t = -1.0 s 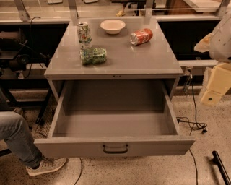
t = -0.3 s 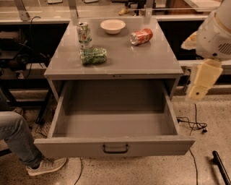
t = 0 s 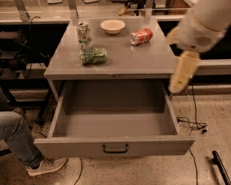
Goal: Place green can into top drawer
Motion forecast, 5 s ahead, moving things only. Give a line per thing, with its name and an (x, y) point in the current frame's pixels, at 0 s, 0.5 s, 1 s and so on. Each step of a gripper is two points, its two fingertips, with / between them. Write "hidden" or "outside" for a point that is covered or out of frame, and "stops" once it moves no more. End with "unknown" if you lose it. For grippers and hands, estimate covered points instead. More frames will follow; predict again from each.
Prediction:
green can: (93, 56) (93, 56) (93, 56) (93, 56) (93, 56) (93, 56) (93, 56) (91, 58) (89, 60) (94, 62) (107, 73)
robot gripper with yellow fingers: (174, 91)/(167, 40) (145, 74)/(134, 30) (121, 65)/(110, 26) (111, 67)/(106, 30) (106, 67)/(104, 34) (105, 68)/(102, 38) (103, 68)/(101, 40) (101, 67)/(99, 47) (99, 67)/(98, 54) (104, 70)/(104, 56) (117, 81)/(117, 67)

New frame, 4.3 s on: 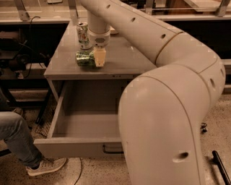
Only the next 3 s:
green can: (90, 59) (102, 69) (115, 80) (123, 90) (122, 96) (117, 103) (117, 104)
robot gripper with yellow fingers: (100, 66)/(99, 53) (113, 77)/(113, 64) (126, 88)/(126, 74) (135, 98)/(134, 84) (132, 105)/(133, 91) (124, 112)/(127, 100) (123, 114)/(127, 101)

